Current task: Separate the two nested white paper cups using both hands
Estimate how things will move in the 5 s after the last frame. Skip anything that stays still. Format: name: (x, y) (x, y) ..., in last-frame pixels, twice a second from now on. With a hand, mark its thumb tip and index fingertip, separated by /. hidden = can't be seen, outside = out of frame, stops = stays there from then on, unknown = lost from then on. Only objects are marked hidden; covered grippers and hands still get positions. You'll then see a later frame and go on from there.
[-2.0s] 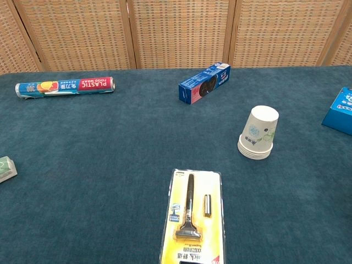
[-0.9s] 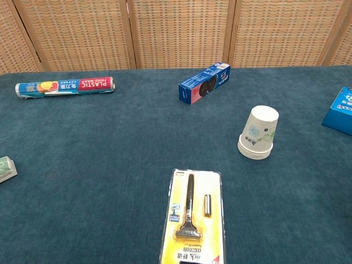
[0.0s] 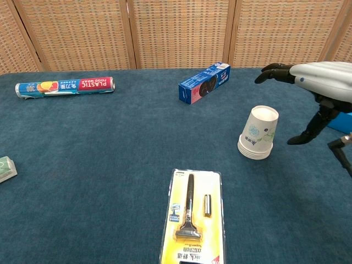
stack of white paper cups: (259, 131) (259, 131) (259, 131) (262, 135) (258, 120) (246, 89) (209, 63) (176, 53) (170, 46) (168, 48) (168, 49)
single white paper cup: (258, 136) (258, 136) (258, 136) (261, 139) (256, 125) (243, 95) (205, 68) (171, 57) (164, 49) (163, 51) (162, 52)
left robot hand: outside outside outside outside outside outside outside outside (28, 102)/(25, 37) (66, 82)/(63, 51) (89, 86)/(93, 59)
right robot hand: (288, 142)/(256, 82) (271, 136)/(246, 95) (272, 146)/(250, 111) (268, 148)/(253, 119) (261, 134)/(250, 105) (247, 103)/(243, 71) (209, 72)/(214, 41) (174, 57)/(188, 31) (166, 46)/(183, 29) (164, 48)/(181, 31) (163, 50)/(181, 32)

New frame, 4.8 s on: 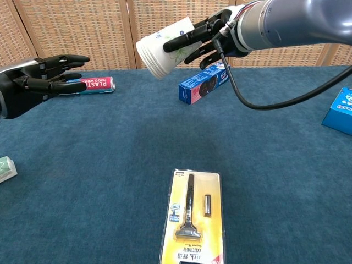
stack of white paper cups: (168, 47) (167, 52) (165, 54) (160, 52) (159, 55) (161, 60) (161, 61) (163, 61) (164, 58) stops
single white paper cup: (163, 50) (161, 56) (160, 57) (155, 55) (154, 58) (155, 64) (156, 65) (157, 64) stops
left robot hand: (86, 86)/(89, 59) (94, 86)/(100, 60) (97, 80)/(108, 60) (109, 80)/(121, 64) (126, 77)/(133, 64) (132, 74)/(137, 65) (135, 71)/(137, 63) (130, 70)/(131, 65) (134, 73)/(137, 66) (137, 73)/(140, 66) (138, 73)/(142, 66)
right robot hand: (164, 48)/(181, 30) (162, 54)/(180, 35) (161, 55)/(178, 37) (157, 53)/(174, 34) (155, 57)/(173, 37) (157, 62)/(174, 42) (157, 63)/(175, 43) (159, 62)/(177, 42) stops

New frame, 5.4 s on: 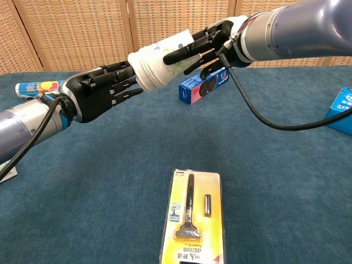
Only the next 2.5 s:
stack of white paper cups: (169, 57) (181, 56) (199, 61) (223, 78) (249, 92) (250, 113)
single white paper cup: (156, 65) (130, 68) (100, 71) (85, 86) (83, 110) (81, 126)
left robot hand: (134, 71)/(137, 64) (106, 70)/(110, 63) (74, 75)/(76, 64) (59, 83)/(64, 72) (54, 92)/(66, 77) (35, 100)/(54, 65)
right robot hand: (164, 60)/(181, 40) (176, 58)/(192, 38) (195, 64)/(210, 42) (220, 85)/(229, 56) (250, 105)/(249, 74) (272, 120)/(261, 80)

